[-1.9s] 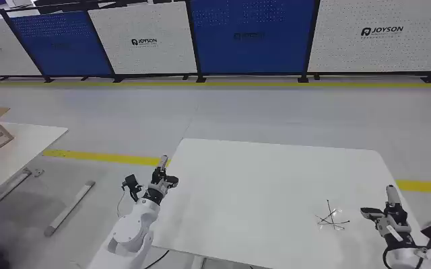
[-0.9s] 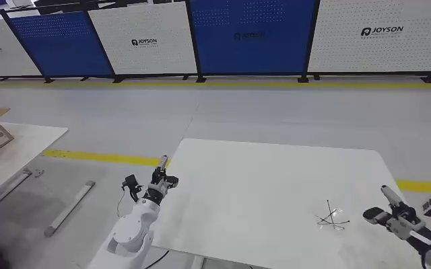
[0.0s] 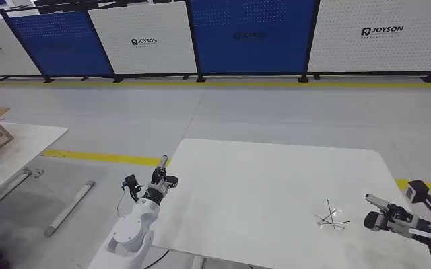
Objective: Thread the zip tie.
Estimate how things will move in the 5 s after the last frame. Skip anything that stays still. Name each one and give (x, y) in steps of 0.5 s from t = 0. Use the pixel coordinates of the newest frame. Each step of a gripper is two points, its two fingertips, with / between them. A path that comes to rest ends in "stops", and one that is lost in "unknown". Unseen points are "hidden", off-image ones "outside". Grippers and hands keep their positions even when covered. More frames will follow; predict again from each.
robot's right gripper: (367, 196)/(364, 219) (359, 195)/(363, 218) (344, 195)/(354, 216) (333, 199)/(355, 221) (334, 206)/(362, 220) (335, 206)/(365, 219) (331, 212)/(360, 222) (337, 214)/(359, 225) (341, 217)/(353, 224) (342, 219)/(352, 224) (345, 220)/(347, 221)

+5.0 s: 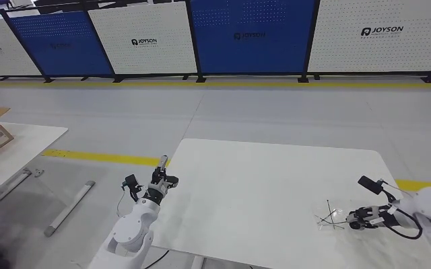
black zip tie: (334, 223) (336, 219) (341, 215) (340, 210) (340, 204) (335, 199) (321, 194) (319, 193) (311, 196) (300, 192) (296, 188)
robot's left gripper: (173, 177)/(165, 155) (173, 177)/(165, 155) (173, 177)/(165, 155) (173, 177)/(165, 155) (173, 177)/(165, 155) (173, 177)/(165, 155) (173, 177)/(165, 155) (192, 178)/(190, 154) (207, 191)/(211, 164) (219, 195)/(213, 163) (222, 198)/(216, 165)
robot's right gripper: (345, 220)/(347, 221) (348, 219)/(348, 219) (357, 212)/(357, 212) (356, 212)/(357, 212) (357, 204)/(357, 204) (352, 203)/(352, 203) (336, 193)/(336, 193) (333, 192)/(333, 192) (323, 195)/(323, 195) (313, 185)/(313, 184) (308, 188)/(308, 188)

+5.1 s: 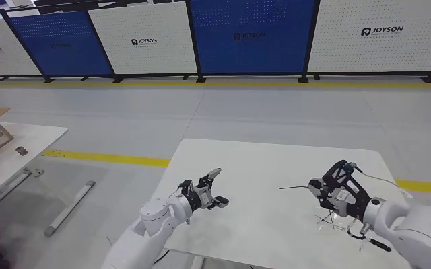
black zip tie: (295, 187) (287, 186) (278, 183) (271, 180) (263, 182) hidden hidden hidden hidden hidden hidden
robot's left gripper: (226, 200)/(219, 166) (242, 207)/(233, 169) (249, 207)/(241, 169) (257, 208)/(246, 169) (257, 208)/(246, 169) (254, 198)/(239, 160) (253, 197)/(238, 160) (253, 187)/(246, 169) (255, 188)/(250, 174) (255, 182)/(254, 181) (254, 180)/(254, 180)
robot's right gripper: (307, 186)/(307, 186) (293, 184)/(293, 183) (284, 181)/(284, 181) (279, 178)/(279, 177) (261, 180)/(261, 180) (258, 181)/(258, 181) (258, 181)/(258, 181) (258, 181)/(258, 181) (258, 181)/(258, 181) (258, 181)/(258, 181) (258, 184)/(260, 178)

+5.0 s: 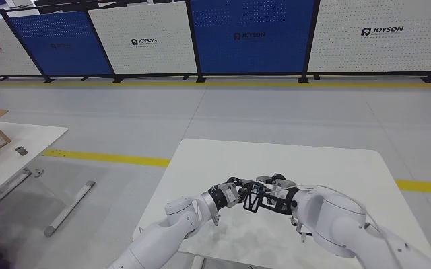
black zip tie: hidden (243, 177) (239, 177) (240, 179) (243, 184) (244, 186) (245, 187) (246, 189) (247, 191) stops
robot's left gripper: (254, 180)/(254, 180) (246, 173)/(246, 173) (241, 173)/(241, 172) (242, 174)/(242, 174) (245, 178)/(245, 177) (246, 181)/(246, 181) (247, 182)/(247, 181) (248, 183)/(248, 182) (249, 185)/(249, 184) stops
robot's right gripper: (258, 184)/(260, 178) (260, 201)/(277, 160) (270, 202)/(294, 166) (265, 205)/(287, 174) (262, 208)/(281, 183) (263, 199)/(274, 191) (263, 201)/(271, 197) (263, 193)/(269, 197) (261, 190)/(269, 198) (258, 189)/(264, 198) (256, 194)/(257, 196)

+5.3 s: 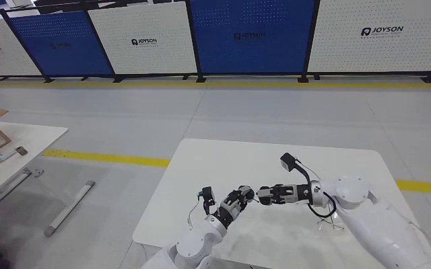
black zip tie: (247, 194) (246, 194) (245, 193) (246, 192) (255, 191) (263, 190) (266, 190) (265, 192) (264, 193) (262, 193) (261, 193)
robot's left gripper: (249, 185)/(249, 185) (248, 183)/(248, 183) (247, 183)/(247, 183) (247, 183)/(247, 182) (247, 189)/(241, 171) (246, 195)/(238, 169) (248, 205)/(251, 182) (250, 209)/(252, 184) (253, 195)/(252, 170) (256, 193)/(249, 167) (256, 193)/(248, 167)
robot's right gripper: (255, 193)/(257, 196) (253, 196)/(255, 199) (251, 197)/(254, 200) (252, 198)/(252, 199) (259, 197)/(259, 197) (273, 195)/(273, 195) (273, 202)/(273, 202) (269, 205)/(269, 205) (270, 200)/(270, 200) stops

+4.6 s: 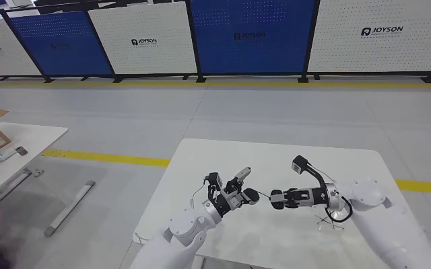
robot's left gripper: (256, 193)/(248, 167) (256, 193)/(248, 167) (256, 193)/(248, 167) (261, 201)/(255, 175) (263, 201)/(259, 176) (264, 201)/(261, 177) (268, 194)/(267, 185) (268, 193)/(268, 192) (268, 192)/(268, 192) (265, 190)/(265, 190) (257, 186)/(257, 186)
robot's right gripper: (268, 199)/(268, 199) (268, 199)/(268, 199) (274, 202)/(274, 203) (274, 202)/(274, 202) (274, 202)/(274, 202) (274, 202)/(274, 202) (274, 202)/(274, 202) (274, 202)/(274, 202) (274, 202)/(274, 202) (276, 199)/(276, 201) (298, 192)/(290, 202)

